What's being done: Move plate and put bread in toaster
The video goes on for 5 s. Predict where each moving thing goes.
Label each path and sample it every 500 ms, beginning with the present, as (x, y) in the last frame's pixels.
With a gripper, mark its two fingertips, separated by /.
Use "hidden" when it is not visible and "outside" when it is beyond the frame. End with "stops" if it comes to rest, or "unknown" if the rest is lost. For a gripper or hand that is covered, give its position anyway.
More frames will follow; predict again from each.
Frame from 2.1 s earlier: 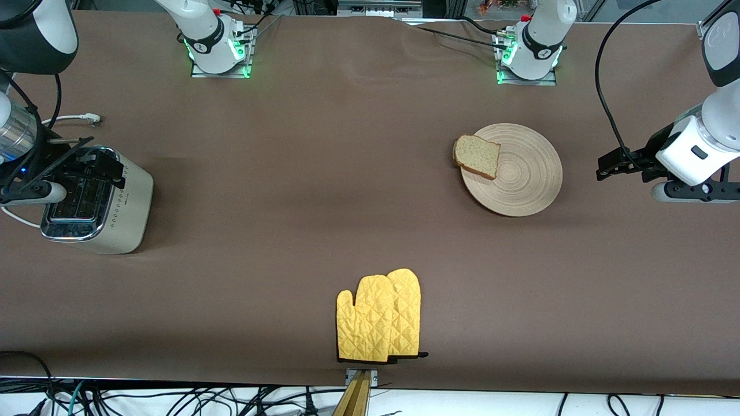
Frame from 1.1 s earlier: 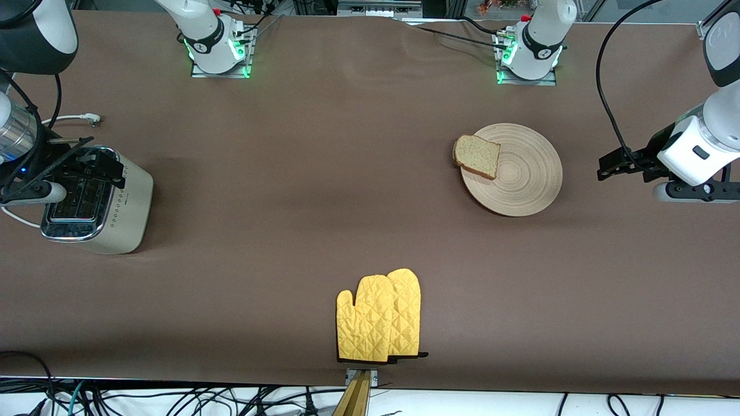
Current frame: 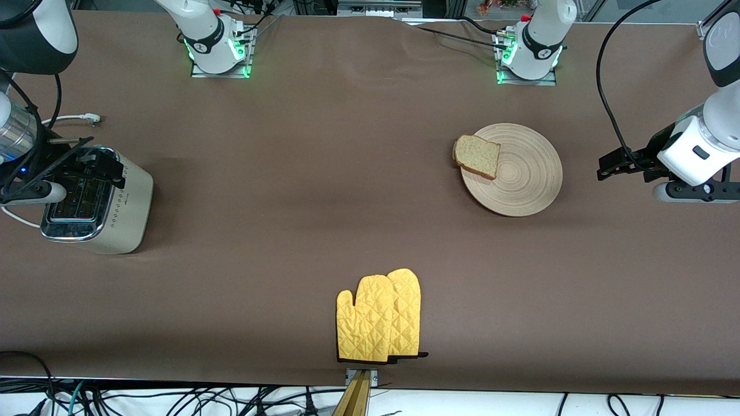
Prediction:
robot's left gripper: (600, 175)/(643, 176) (601, 175)/(643, 176) (601, 175)/(644, 177) (602, 175)/(645, 177) (602, 158)/(644, 160) (602, 178)/(620, 181) (599, 183)/(603, 193) (572, 178)/(577, 188) (557, 176)/(559, 182) (550, 173)/(552, 178) (543, 172)/(544, 175)

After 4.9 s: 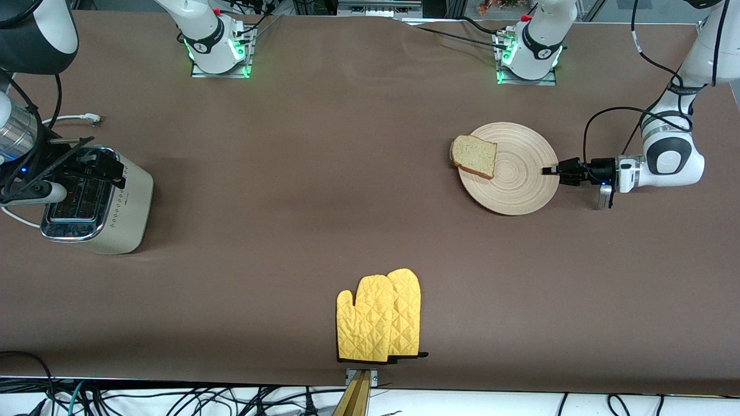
round wooden plate: (508, 169) (511, 170) (474, 181) (412, 185) (362, 188) stops
slice of bread: (473, 156) (476, 156) (439, 168) (378, 176) (329, 181) stops
robot's left gripper: (543, 171)/(544, 176) (547, 174)/(547, 176) (514, 189)/(514, 190) (433, 190)/(434, 191) (399, 189)/(402, 190) (428, 195)/(439, 203) (466, 194)/(484, 201) (531, 196)/(563, 200) (577, 191)/(619, 192) (599, 172)/(645, 172) (600, 167)/(645, 167)
robot's right gripper: (76, 187)/(122, 184) (75, 188)/(121, 184) (71, 189)/(118, 186) (75, 195)/(121, 193) (80, 200)/(125, 197) (111, 204)/(151, 200) (188, 202)/(222, 205) (252, 206)/(282, 210) (277, 195)/(305, 199) (291, 183)/(318, 186) (296, 181)/(318, 184)

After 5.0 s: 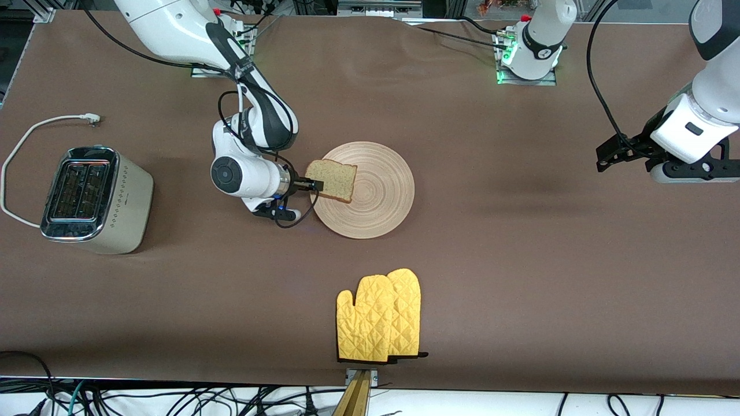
slice of bread: (331, 180) (332, 179) (312, 180) (278, 182) (245, 183) (190, 178) (128, 170) (67, 161) (62, 167) (65, 174) (67, 179)
robot's left gripper: (600, 167)/(645, 167) (596, 169)/(640, 169) (598, 171)/(642, 170) (590, 177)/(635, 178) (582, 178)/(626, 180) (574, 179)/(618, 181) stops
robot's right gripper: (296, 181)/(319, 184) (303, 176)/(315, 178) (311, 177)/(313, 177) (307, 178)/(309, 179) (235, 178)/(237, 179) (131, 173)/(135, 173) (69, 160)/(72, 160) (25, 154)/(28, 154) (23, 168)/(27, 167) (28, 176)/(32, 176) (33, 183)/(37, 183)

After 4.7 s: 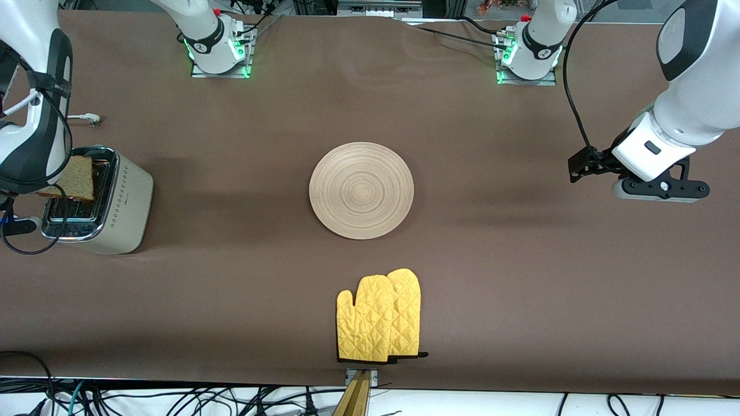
slice of bread: (66, 177) (68, 180) (68, 186) (72, 191) (76, 193) (78, 194) (80, 195) hidden hidden hidden (81, 195)
robot's left gripper: (573, 178)/(618, 180) (573, 177)/(618, 180) (568, 177)/(613, 180) (568, 177)/(612, 180) (566, 177)/(611, 180) (565, 176)/(609, 180) (563, 176)/(607, 180) stops
robot's right gripper: (29, 179)/(33, 179) (35, 184)/(39, 184) (28, 184)/(32, 184) (33, 187)/(37, 188) (57, 193)/(61, 194) (51, 195)/(78, 199) (48, 201)/(91, 207) (84, 203)/(129, 203) (119, 193)/(162, 187) (80, 183)/(123, 177) (63, 166)/(108, 161)

